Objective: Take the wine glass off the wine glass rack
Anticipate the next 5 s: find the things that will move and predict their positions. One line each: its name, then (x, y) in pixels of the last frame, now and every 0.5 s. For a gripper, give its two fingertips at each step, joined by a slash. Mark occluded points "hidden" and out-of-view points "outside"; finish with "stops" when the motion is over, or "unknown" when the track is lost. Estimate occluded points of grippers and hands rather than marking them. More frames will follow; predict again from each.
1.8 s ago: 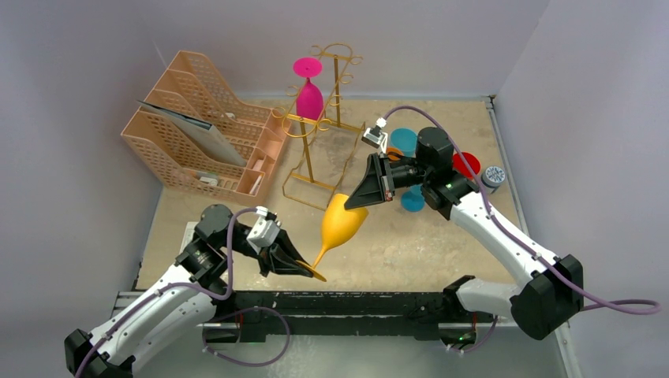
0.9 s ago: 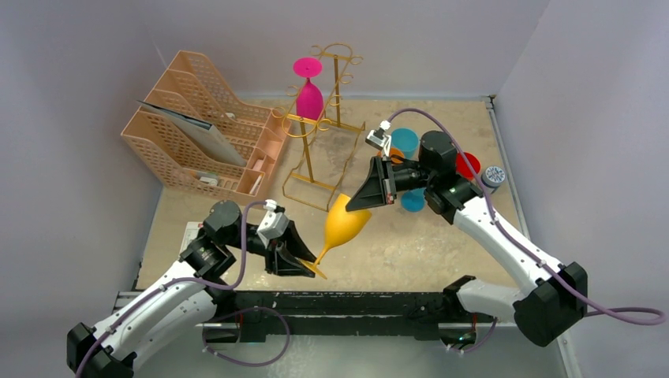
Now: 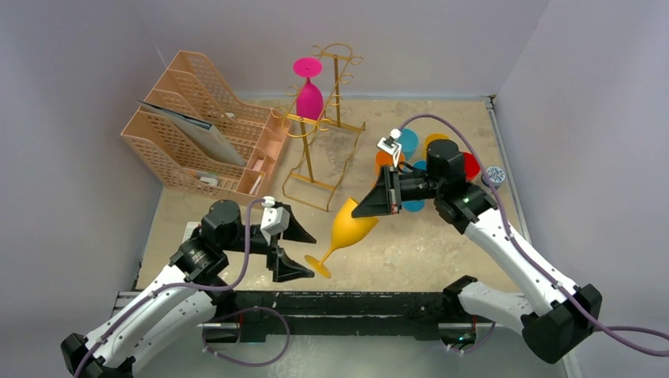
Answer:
yellow wine glass: (344, 235) (365, 232) (386, 229) (419, 220) (448, 214) (450, 208) stops
robot's left gripper: (317, 242)/(314, 273) (304, 226)/(311, 257) (299, 220)/(311, 249) (294, 214)/(310, 241) (287, 211)/(307, 234) (282, 210)/(304, 232) (282, 210)/(303, 232) (282, 210)/(304, 232) (282, 210)/(304, 232) (280, 210)/(303, 230) (265, 194)/(295, 211)
robot's right gripper: (352, 213)/(352, 213) (365, 209)/(365, 209) (381, 208)/(381, 208) (416, 210)/(416, 210) (440, 203)/(440, 203) (442, 195)/(442, 195) (442, 194)/(442, 194) (442, 194)/(442, 194) (441, 194)/(444, 194) (440, 186)/(446, 187) (401, 190)/(419, 188)

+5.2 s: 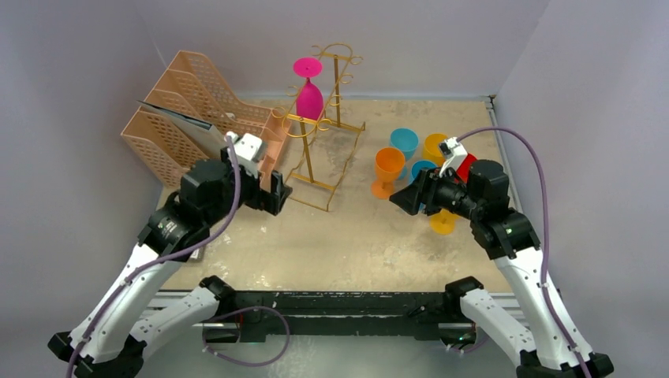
robot's left gripper: (258, 171)/(291, 187) (244, 103)/(276, 111) (265, 70)/(287, 70) (288, 72)/(300, 67) (292, 69)/(300, 65) (296, 68)/(301, 64) (299, 61)/(300, 61) stops
robot's right gripper: (391, 196)/(406, 192) (385, 209)/(397, 203) (382, 216)/(394, 210) (381, 218)/(394, 214) (382, 217)/(394, 215) stops

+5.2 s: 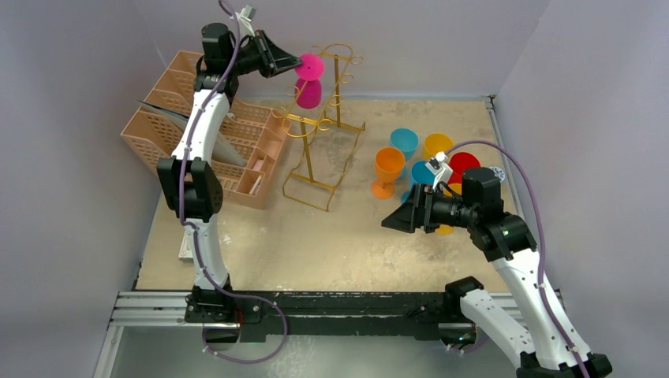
pink wine glass: (309, 81) (305, 75) (301, 74) (299, 73) (294, 71) (283, 68) (264, 76) (239, 108) (253, 157) (275, 203) (291, 224)
robot's left gripper: (301, 61)/(301, 60) (297, 51)/(297, 51) (292, 53)/(293, 52) (290, 53)/(290, 52) (285, 51)/(285, 51) (276, 47)/(276, 46) (246, 50)/(246, 50) (230, 102)/(231, 102) (248, 148)/(249, 149) (265, 192)/(265, 192) (286, 214)/(286, 214)
robot's right gripper: (383, 221)/(397, 220) (384, 222)/(398, 221) (384, 222)/(398, 221) (384, 222)/(398, 221) (384, 222)/(398, 221) (384, 222)/(398, 221) (384, 222)/(399, 221) (383, 222)/(397, 221) (379, 219)/(392, 220) (377, 208)/(387, 208) (373, 202)/(382, 205)

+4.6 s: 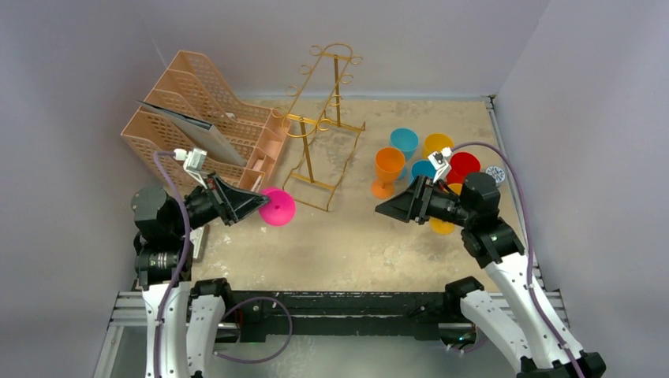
pink wine glass: (277, 207) (295, 228) (315, 235) (328, 231) (335, 232) (341, 230) (347, 225) (349, 223) (348, 220) (343, 221) (339, 222)
robot's left gripper: (267, 195)/(268, 195) (290, 215)/(291, 215) (312, 219)/(312, 220) (327, 216)/(327, 216) (333, 220)/(333, 221) (329, 219)/(334, 224) (326, 227)/(331, 236) (336, 232)/(340, 239) (344, 236)/(345, 238) (344, 240)/(344, 240) (331, 258)/(331, 260)
robot's right gripper: (377, 207)/(386, 207) (373, 203)/(382, 206) (365, 211)/(375, 212) (342, 236)/(349, 233) (340, 229)/(340, 229) (340, 227)/(340, 227) (350, 223)/(350, 223) (351, 222)/(351, 222) (350, 220)/(350, 220) (353, 229)/(360, 223) (356, 216)/(374, 205)

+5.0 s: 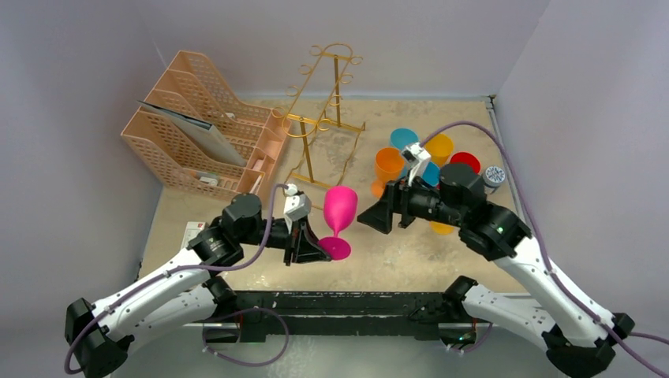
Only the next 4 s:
pink wine glass: (339, 221) (339, 233) (344, 236) (362, 226) (382, 217) (398, 214) stops
robot's left gripper: (332, 255)/(332, 257) (323, 274)/(322, 276) (321, 276)/(321, 277) (323, 258)/(317, 287) (299, 233)/(313, 257) (289, 222)/(311, 239) (276, 210)/(303, 225) (253, 168)/(288, 181) (204, 122)/(244, 125)
robot's right gripper: (357, 216)/(375, 205) (356, 207)/(372, 200) (352, 211)/(354, 209) (355, 214)/(355, 214) (384, 201)/(384, 201) (391, 205)/(391, 205) (383, 206)/(405, 196) (400, 181)/(435, 172) (431, 157)/(468, 158)

